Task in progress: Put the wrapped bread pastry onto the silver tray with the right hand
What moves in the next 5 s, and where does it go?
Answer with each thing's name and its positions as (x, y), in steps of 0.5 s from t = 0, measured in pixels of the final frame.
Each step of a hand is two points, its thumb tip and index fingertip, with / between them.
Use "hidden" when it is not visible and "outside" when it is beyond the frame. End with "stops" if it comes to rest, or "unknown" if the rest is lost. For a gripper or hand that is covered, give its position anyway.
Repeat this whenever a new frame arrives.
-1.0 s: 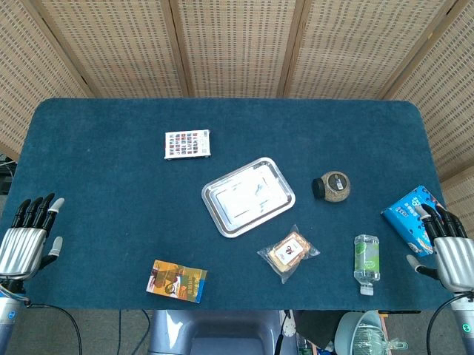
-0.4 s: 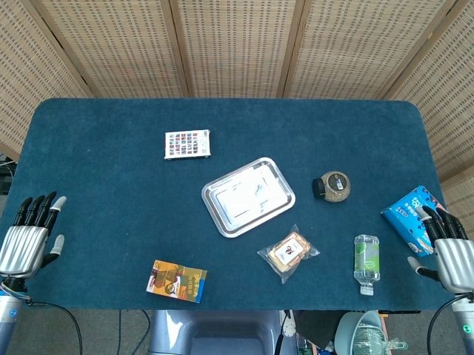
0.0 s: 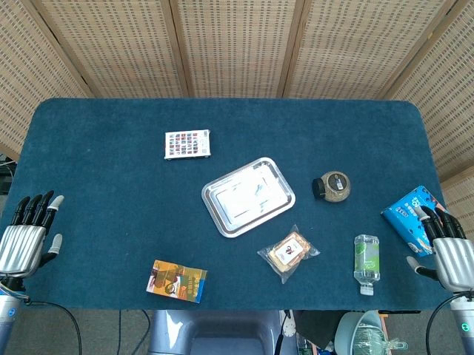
wrapped bread pastry: (289, 252) (289, 252) (289, 252) (289, 252) (289, 252) (289, 252) (289, 252) (289, 252) (288, 254) (291, 264) (288, 261)
right robot hand: (408, 258)/(415, 208) (398, 263)/(401, 212) (376, 271)/(365, 220) (346, 279)/(333, 229) (321, 284)/(302, 242) (311, 281)/(286, 239) (303, 285)/(277, 245) (298, 282)/(270, 245) (296, 280)/(270, 245) (297, 280)/(276, 252) (294, 275)/(272, 249)

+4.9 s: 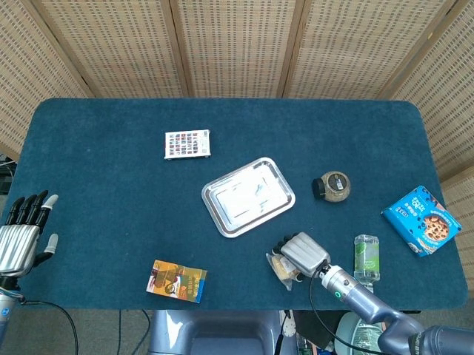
wrapped bread pastry: (290, 263) (280, 254) (266, 237) (257, 218) (252, 207) (248, 201) (246, 200) (247, 202) stops
left robot hand: (55, 235)/(56, 196) (55, 234)/(56, 195) (50, 232)/(50, 193) (45, 230)/(43, 191) (40, 228)/(38, 190) (39, 228)/(35, 190) (36, 229)/(32, 190) (36, 229)/(32, 190) (40, 229)/(38, 191) (48, 231)/(48, 193) (53, 232)/(53, 194)
right robot hand: (295, 277)/(274, 251) (287, 268)/(264, 243) (272, 251)/(251, 226) (263, 229)/(243, 207) (257, 218)/(237, 197) (253, 212)/(233, 190) (251, 209)/(230, 187) (254, 208)/(228, 179) (262, 204)/(233, 173) (281, 205)/(257, 167) (338, 210)/(326, 164)

